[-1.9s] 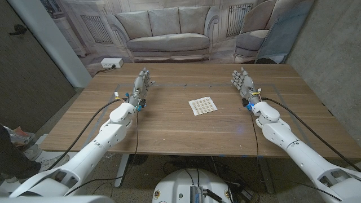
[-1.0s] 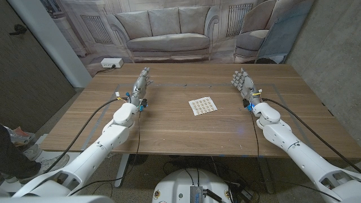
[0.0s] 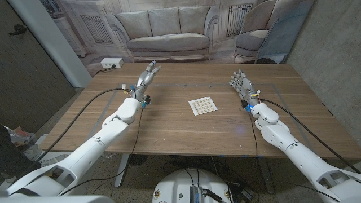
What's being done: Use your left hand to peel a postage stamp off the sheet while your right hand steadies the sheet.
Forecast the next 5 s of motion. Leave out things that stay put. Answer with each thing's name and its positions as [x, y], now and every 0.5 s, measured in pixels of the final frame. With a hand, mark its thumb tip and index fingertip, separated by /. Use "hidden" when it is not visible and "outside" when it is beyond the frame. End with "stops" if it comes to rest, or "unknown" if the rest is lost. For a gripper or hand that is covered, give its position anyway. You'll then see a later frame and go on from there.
left robot hand: [160, 67]/[155, 61] [168, 67]/[163, 61] [176, 69]/[171, 60] [182, 71]/[179, 61] [189, 73]/[186, 63] [194, 76]/[193, 65] [198, 80]/[198, 68] [199, 85]/[201, 74] [199, 90]/[202, 79] [198, 95]/[202, 84] [197, 97]/[202, 87]

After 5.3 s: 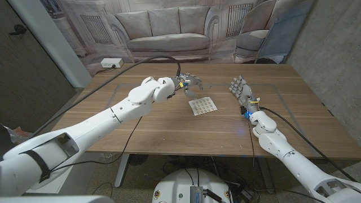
left robot hand: [196, 98]/[202, 89] [195, 102]/[202, 93] [195, 105]/[202, 97] [194, 109]/[201, 100] [194, 112]/[201, 102] [194, 113]/[201, 104] [194, 114]/[200, 106] [195, 114]/[200, 106] [196, 112]/[200, 106] [196, 110]/[200, 106] [197, 108]/[200, 104]

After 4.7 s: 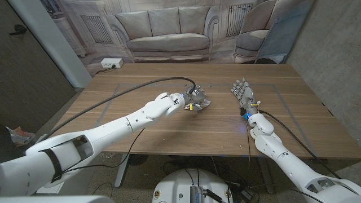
sheet of postage stamps: [197, 104] [197, 103] [203, 97] [212, 92] [217, 90] [219, 89] [220, 88] [221, 87] [221, 86] [222, 84] [222, 82]
left robot hand: [197, 109]/[200, 105] [197, 107]/[201, 103] [204, 99]/[209, 91] [210, 94]/[216, 85] [214, 92]/[219, 84] [215, 91]/[220, 82] [216, 90]/[221, 81] [217, 89]/[223, 80] [217, 88]/[224, 79] stops
right robot hand: [244, 78]/[237, 81] [243, 78]/[237, 81] [242, 79]/[236, 81] [240, 80]/[234, 82] [237, 84]/[232, 83] [233, 86]/[232, 83] [230, 86]/[230, 81] [227, 85]/[227, 78] [225, 84]/[224, 75] [224, 82]/[223, 72] [224, 80]/[223, 67]

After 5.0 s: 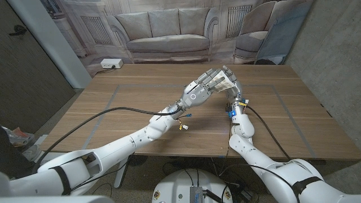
left robot hand: [217, 86]/[224, 78] [216, 85]/[222, 76] [215, 84]/[219, 74] [214, 83]/[218, 72] stops

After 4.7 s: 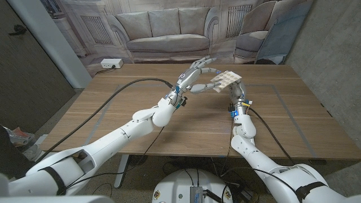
sheet of postage stamps: [226, 81] [226, 83] [227, 84] [225, 84] [221, 81] [218, 79] [217, 79] [216, 78] [215, 78] [213, 78] [212, 78]
left robot hand: [221, 83]/[219, 72] [216, 78]/[215, 70] [212, 73]/[210, 68] [209, 71]/[208, 67] [209, 73]/[207, 68] [208, 74]/[206, 68] [207, 72]/[205, 67] [207, 71]/[203, 66] [207, 70]/[203, 65] [207, 70]/[205, 65] [207, 71]/[207, 65]
right robot hand: [228, 79]/[226, 72] [228, 78]/[226, 72] [229, 78]/[227, 72] [227, 76]/[225, 70] [224, 74]/[220, 67] [221, 71]/[216, 65] [218, 70]/[213, 64] [216, 69]/[210, 64] stops

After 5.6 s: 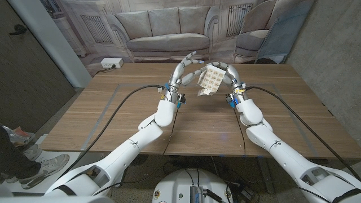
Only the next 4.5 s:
sheet of postage stamps: [212, 80] [211, 80] [211, 78] [213, 77] [213, 76] [216, 74] [213, 76] [211, 78] stops

